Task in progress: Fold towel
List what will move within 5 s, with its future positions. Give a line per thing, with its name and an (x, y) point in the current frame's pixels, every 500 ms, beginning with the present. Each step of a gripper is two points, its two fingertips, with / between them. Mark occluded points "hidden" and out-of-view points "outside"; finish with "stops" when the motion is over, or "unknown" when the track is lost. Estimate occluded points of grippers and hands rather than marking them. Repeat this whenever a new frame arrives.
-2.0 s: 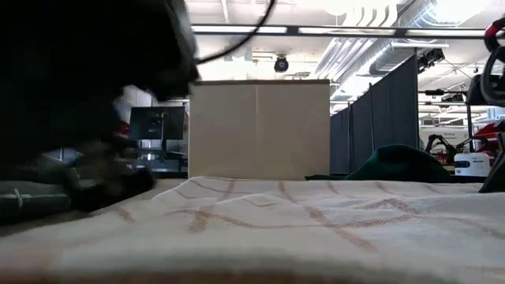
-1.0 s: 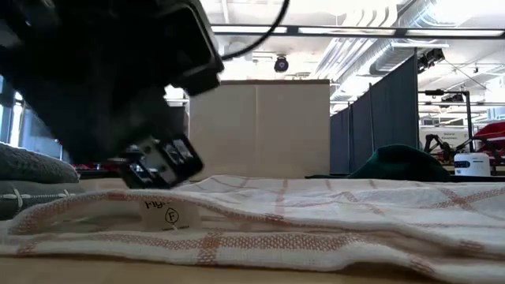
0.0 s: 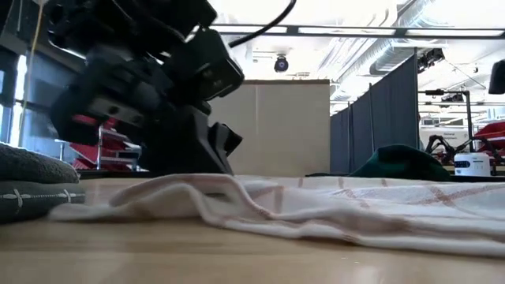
white towel with red checks: (304, 204) (304, 202) (304, 202) (298, 204) (298, 204) (299, 204) (299, 205) (300, 205) (300, 205) (300, 205) (294, 210)
robot's left gripper: (236, 195)/(236, 195) (187, 145)/(187, 145) (144, 206)/(144, 206) (145, 180)/(145, 180) (226, 140)/(226, 140) (206, 191)/(206, 191) (215, 142)/(215, 142) (329, 33)/(329, 33) (436, 207)/(436, 207) (417, 233)/(417, 233) (418, 191)/(418, 191)

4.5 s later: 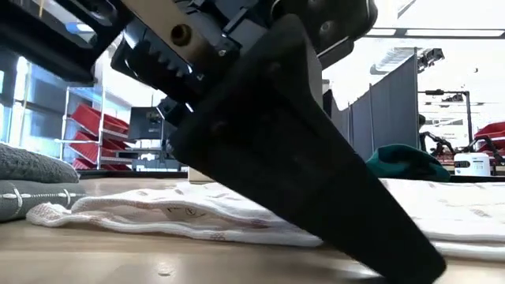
white towel with red checks: (300, 205) (294, 210) (288, 214) (284, 217) (284, 217) (284, 217) (284, 217) (284, 217) (284, 217) (285, 216) (289, 215)
robot's left gripper: (417, 233)/(417, 233) (418, 191)/(418, 191) (394, 226)/(394, 226) (324, 19)/(324, 19) (241, 99)/(241, 99) (215, 119)/(215, 119) (188, 126)/(188, 126) (171, 156)/(171, 156) (170, 156)/(170, 156) (173, 154)/(173, 154) (212, 130)/(212, 130)

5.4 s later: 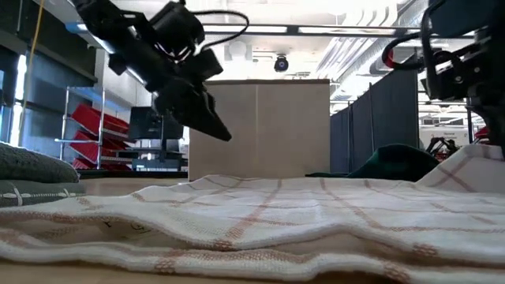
white towel with red checks: (289, 214) (289, 214) (289, 209) (289, 202) (289, 191) (283, 176) (278, 180) (271, 188) (262, 214) (267, 220) (306, 199)
robot's left gripper: (232, 129)/(229, 129) (231, 164)/(231, 167) (226, 176)/(226, 177) (220, 133)/(220, 133) (196, 119)/(195, 119) (153, 45)/(152, 44) (126, 85)/(121, 80) (120, 101)/(91, 72) (185, 50)/(164, 24) (166, 186)/(165, 186) (192, 184)/(192, 184)

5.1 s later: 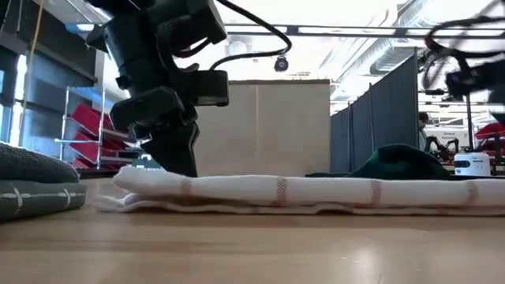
white towel with red checks: (316, 194) (308, 193) (308, 193) (312, 193) (334, 190) (349, 174) (330, 172) (312, 179) (309, 184) (309, 188) (313, 189)
robot's left gripper: (194, 180)/(194, 180) (196, 119)/(196, 119) (129, 153)/(129, 153) (127, 180)/(127, 180) (164, 182)/(164, 182) (200, 187)/(200, 187) (203, 182)/(203, 182) (201, 183)/(201, 183) (180, 113)/(180, 113) (215, 118)/(215, 118) (209, 176)/(209, 176)
robot's right gripper: outside outside outside outside outside (397, 76)/(399, 76) (248, 94)/(250, 95) (231, 91)/(255, 105) (313, 43)/(331, 53) (358, 130)/(358, 130) (336, 173)/(336, 173)

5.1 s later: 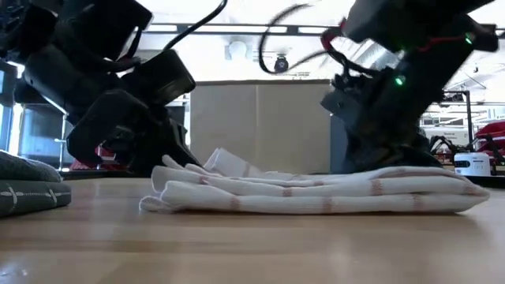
white towel with red checks: (314, 189) (309, 191) (303, 192) (299, 192) (297, 192) (297, 192) (299, 192) (308, 192) (284, 189) (129, 178) (3, 165)
robot's left gripper: (204, 190)/(204, 190) (217, 107)/(217, 107) (231, 151)/(231, 151) (229, 146)/(229, 146) (198, 71)/(198, 71) (160, 97)/(169, 86) (179, 174)/(210, 162) (186, 190)/(205, 185) (221, 85)/(226, 82) outside outside
robot's right gripper: (343, 181)/(343, 181) (341, 114)/(341, 114) (344, 172)/(344, 172) (343, 130)/(343, 130) (401, 26)/(401, 26) (462, 46)/(462, 46) outside outside outside outside outside

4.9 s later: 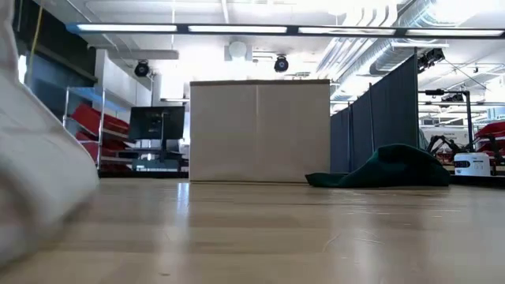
white towel with red checks: (4, 170) (2, 148) (0, 135) (0, 142) (0, 146) (0, 151) (0, 149) (0, 145) (1, 153) (4, 170) (4, 166)

